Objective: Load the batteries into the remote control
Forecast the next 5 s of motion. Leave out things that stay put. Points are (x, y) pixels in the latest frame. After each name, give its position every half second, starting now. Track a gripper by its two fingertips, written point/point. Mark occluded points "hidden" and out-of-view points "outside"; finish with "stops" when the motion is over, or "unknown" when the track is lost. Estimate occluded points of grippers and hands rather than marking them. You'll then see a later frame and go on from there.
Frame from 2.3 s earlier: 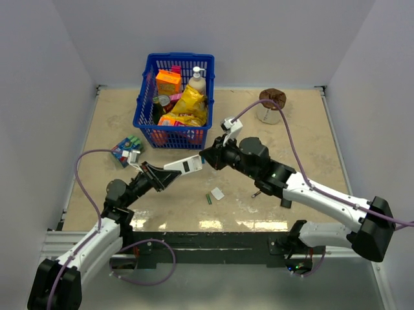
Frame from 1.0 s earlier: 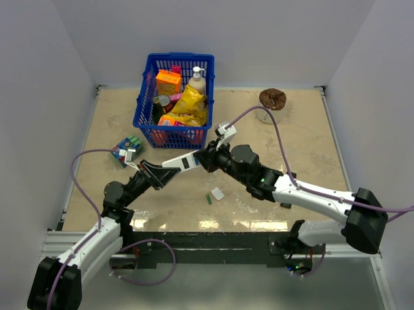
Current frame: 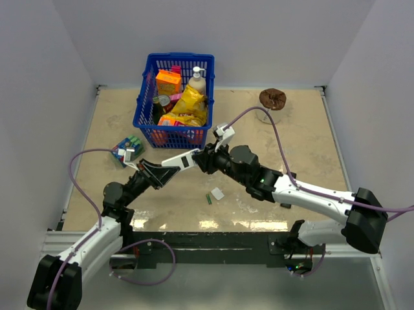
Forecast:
robot's left gripper: (178, 165)/(179, 166) (178, 165)/(179, 166) (179, 165)/(179, 166) (178, 163)/(179, 164) (177, 161)/(177, 162) (175, 159)/(175, 159) (176, 160)/(175, 160) (177, 160)/(176, 160) (179, 161)/(179, 161) stops
robot's right gripper: (192, 156)/(196, 153) (190, 155)/(195, 152) (189, 158)/(197, 153) (188, 155)/(196, 150) (185, 153)/(195, 148) (182, 151)/(194, 145) (182, 154)/(195, 148) (183, 156)/(195, 149) (185, 159)/(197, 151) (185, 157)/(201, 148) (195, 145)/(210, 129)

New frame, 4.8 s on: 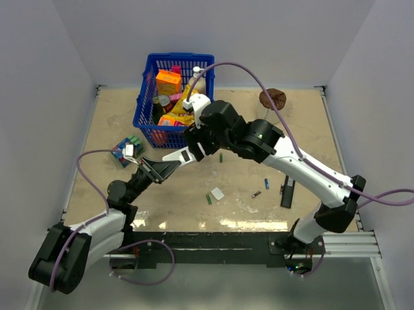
white remote control: (182, 157) (184, 156) (184, 156) (185, 157) (186, 158) (186, 159) (187, 160) (187, 159) (188, 161) (190, 164) (190, 165)
blue battery: hidden (196, 151) (196, 152) (197, 153) (198, 155) (199, 157) (200, 158) (200, 155) (201, 158) (202, 162) (202, 163)
robot's left gripper: (180, 161)/(180, 161) (180, 161)/(180, 161) (181, 162)/(180, 161) (181, 162)/(181, 161) (182, 163)/(181, 162) (182, 164)/(182, 163) (183, 165)/(183, 165) (182, 163)/(182, 162) (184, 165)/(184, 164) (185, 168)/(186, 168) (186, 169)/(186, 168)
robot's right gripper: (191, 148)/(206, 135) (207, 151)/(212, 129) (196, 150)/(195, 140) (195, 150)/(193, 140) (195, 151)/(194, 145) (195, 151)/(194, 148) (195, 155)/(194, 154) (201, 161)/(201, 161) (196, 143)/(199, 135) (199, 147)/(207, 145) (203, 156)/(211, 155)

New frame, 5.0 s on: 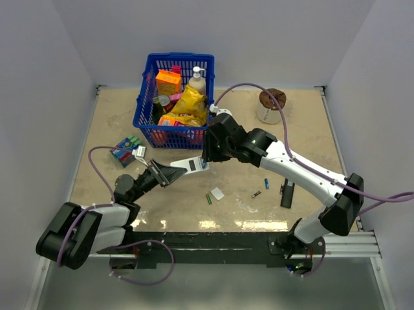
robot's right gripper: (203, 156)/(211, 155) (203, 157)/(209, 157) (203, 156)/(207, 156) (203, 157)/(205, 156) (201, 159)/(202, 158) (202, 166)/(203, 165) (201, 171)/(205, 171) (199, 172)/(205, 171) (198, 157)/(215, 153) (205, 161)/(218, 156) (201, 166)/(208, 162)

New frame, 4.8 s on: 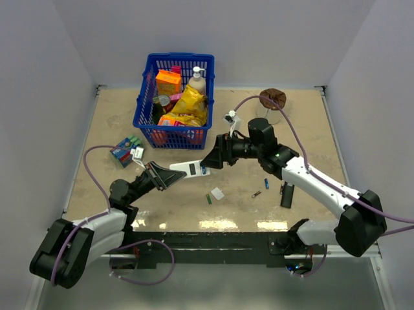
blue battery: (267, 183) (267, 183) (267, 183) (267, 183) (267, 183) hidden hidden hidden hidden (256, 180) (257, 188)
robot's right gripper: (201, 163)/(210, 159) (201, 165)/(205, 163) (202, 162)/(203, 162) (204, 148)/(217, 141) (244, 159)/(261, 160) (263, 182)/(273, 185) (257, 183)/(264, 186) (246, 177)/(254, 181) (240, 162)/(251, 162) (255, 171)/(263, 165) (252, 183)/(258, 176)

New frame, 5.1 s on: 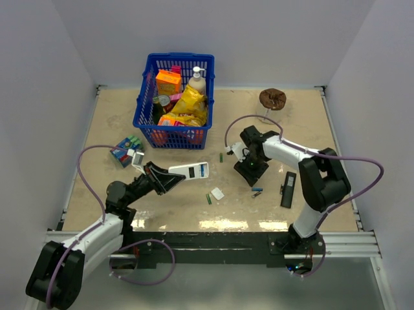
blue battery: (257, 189) (257, 196) (258, 206) (258, 217) (256, 213) (258, 203) (262, 195) (267, 187) (264, 182) stops
black battery: (256, 194) (261, 202) (269, 212) (276, 222) (281, 227) stops
robot's right gripper: (251, 185)/(257, 178) (249, 179)/(256, 173) (251, 198)/(263, 200) (248, 217)/(262, 224) (242, 212)/(252, 219) (242, 193)/(252, 200) (247, 178)/(263, 181) (262, 185)/(279, 185) (264, 188)/(268, 188) (257, 186)/(267, 185) (257, 184)/(263, 183)

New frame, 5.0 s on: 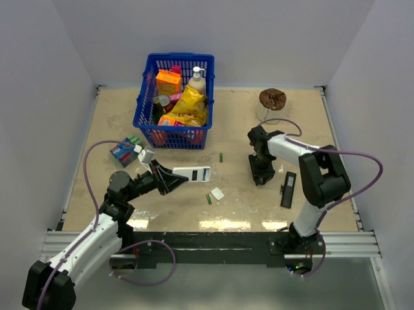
white remote control: (191, 175) (191, 175) (190, 173) (188, 171) (186, 164) (185, 163) (185, 164) (182, 174) stops
blue battery: (204, 174) (204, 174) (203, 172) (200, 169) (198, 161) (197, 160) (197, 162) (193, 172) stops
blue battery: (261, 181) hidden hidden (215, 164) (204, 163) (201, 164) (201, 163) (195, 172) stops
robot's left gripper: (186, 175)/(187, 177) (186, 175)/(187, 177) (185, 175)/(187, 176) (183, 171)/(184, 171) (181, 166)/(182, 166) (182, 167)/(182, 167) (182, 168)/(182, 168) (177, 178)/(179, 178) stops
robot's right gripper: (257, 184)/(263, 183) (246, 187)/(248, 187) (234, 181)/(235, 180) (214, 175)/(216, 174) (204, 174)/(205, 173) (202, 176)/(203, 176) (205, 172)/(206, 172) (239, 194)/(241, 193) (235, 184)/(237, 183) (234, 186)/(240, 185) (231, 182)/(237, 182)

